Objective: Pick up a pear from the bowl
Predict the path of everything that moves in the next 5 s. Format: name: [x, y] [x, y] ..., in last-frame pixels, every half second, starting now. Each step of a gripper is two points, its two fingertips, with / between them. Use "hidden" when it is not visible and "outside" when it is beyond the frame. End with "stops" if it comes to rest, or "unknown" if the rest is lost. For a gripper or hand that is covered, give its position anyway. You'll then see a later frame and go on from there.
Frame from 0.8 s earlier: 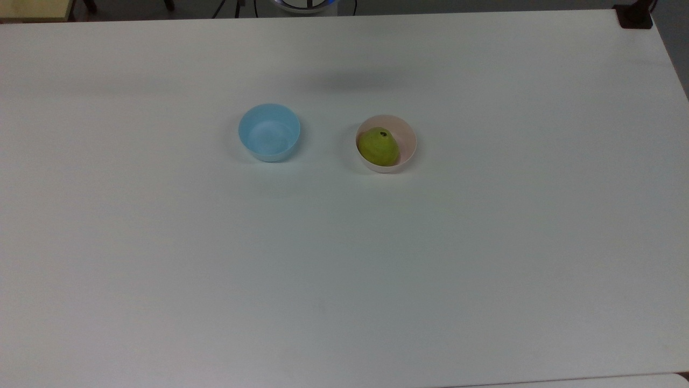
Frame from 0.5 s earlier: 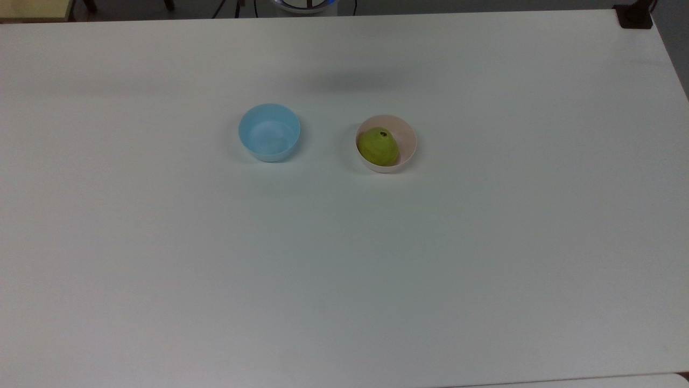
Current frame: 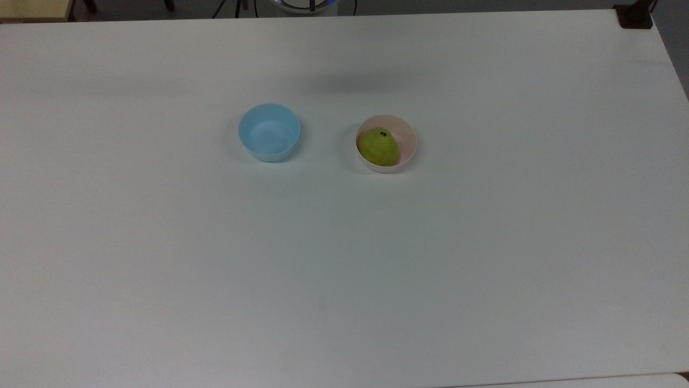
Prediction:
green pear: [378, 147] [378, 147] [378, 147] [378, 147] [382, 147] [384, 146] [386, 140] [371, 124] [297, 110] [213, 112] [169, 125]
black robot gripper: outside [307, 45]/[368, 39] [335, 89]/[392, 80] [362, 132]/[415, 120] [365, 142]/[410, 131] [369, 147]/[406, 136] [371, 141]/[405, 131] [355, 123]/[390, 114] [278, 107]/[315, 101] [192, 109]/[230, 105] [147, 121]/[184, 120]

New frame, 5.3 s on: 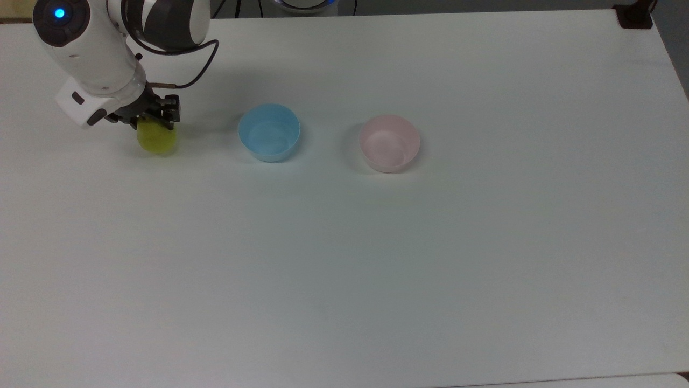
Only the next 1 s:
black robot gripper: [136, 128]/[172, 129] [131, 123]/[184, 122] [196, 78]/[257, 79]

